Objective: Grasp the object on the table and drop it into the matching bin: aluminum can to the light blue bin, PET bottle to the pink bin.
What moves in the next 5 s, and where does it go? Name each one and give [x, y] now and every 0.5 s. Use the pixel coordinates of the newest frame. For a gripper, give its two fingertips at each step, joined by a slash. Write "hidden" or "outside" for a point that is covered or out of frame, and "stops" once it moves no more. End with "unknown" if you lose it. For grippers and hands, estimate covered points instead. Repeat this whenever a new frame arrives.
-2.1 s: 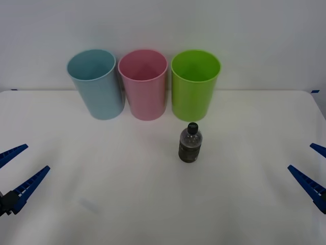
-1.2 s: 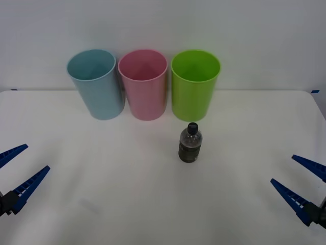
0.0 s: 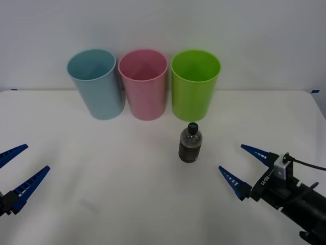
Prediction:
PET bottle with black cap: [191, 143] [191, 143] [191, 143] [191, 143] [191, 143] [191, 143] [191, 142] [195, 136] [200, 121] [206, 95] [195, 66]
robot's right gripper: [221, 166]/[241, 146] [204, 159]/[224, 141] [191, 155]/[212, 138] [183, 151]/[204, 135] [176, 149]/[198, 134] [179, 145]/[194, 135] [184, 141]/[188, 138] [188, 134]/[192, 130] [192, 120]/[196, 117] [199, 97]/[203, 94] [189, 65]/[193, 63]

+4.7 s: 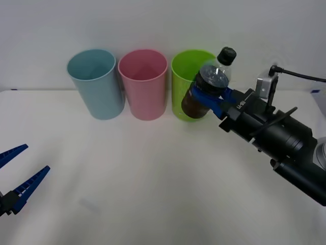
PET bottle with black cap: [207, 85] [189, 57] [164, 39] [150, 32] [142, 28] hidden hidden hidden hidden hidden hidden
robot's right gripper: [198, 86]/[202, 83] [181, 58]/[185, 55] [156, 38]/[161, 36] [140, 27]/[145, 26] [134, 27]/[139, 26] [129, 28]/[144, 25] [122, 33]/[150, 26] [137, 44]/[164, 33] [161, 66]/[186, 51] [190, 106]/[214, 88] [218, 143]/[242, 124]

